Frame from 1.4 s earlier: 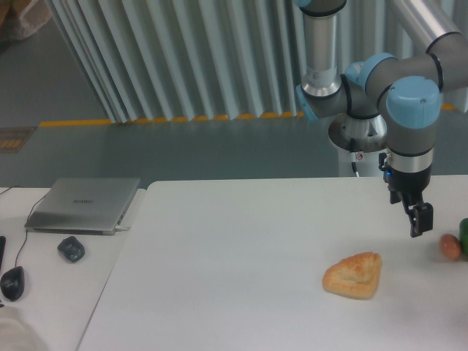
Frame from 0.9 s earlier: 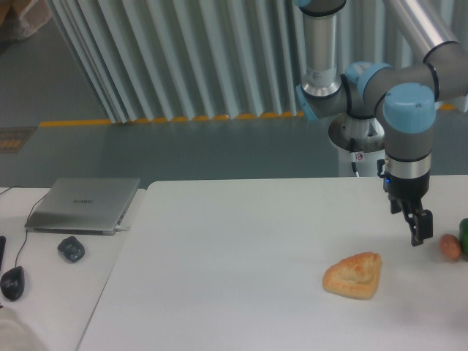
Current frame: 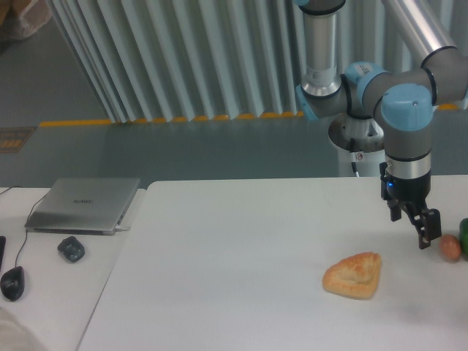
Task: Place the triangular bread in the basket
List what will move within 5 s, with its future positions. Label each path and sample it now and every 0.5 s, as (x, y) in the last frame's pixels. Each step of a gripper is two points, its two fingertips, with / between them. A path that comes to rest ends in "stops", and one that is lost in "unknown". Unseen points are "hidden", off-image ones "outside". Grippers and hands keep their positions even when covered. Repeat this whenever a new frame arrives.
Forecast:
triangular golden bread: (354, 276) (354, 276) (354, 276) (354, 276) (354, 276) (352, 275) (356, 276) (370, 276) (416, 264) hidden hidden
gripper: (425, 246)/(399, 221) (411, 250)/(382, 225) (397, 253)/(363, 234) (376, 268)/(347, 247) (367, 279)/(340, 256) (365, 281)/(340, 258) (358, 273)/(358, 273) (371, 269)/(371, 269) (422, 257)/(422, 257) outside outside

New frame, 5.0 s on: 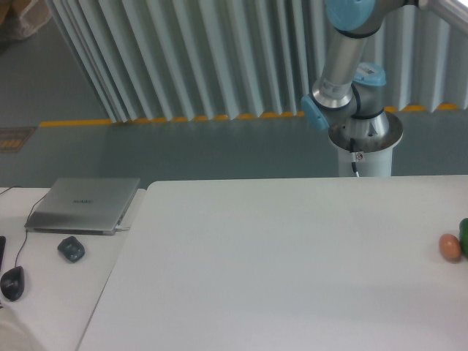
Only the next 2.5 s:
gripper: outside outside outside outside outside outside/(462, 221)

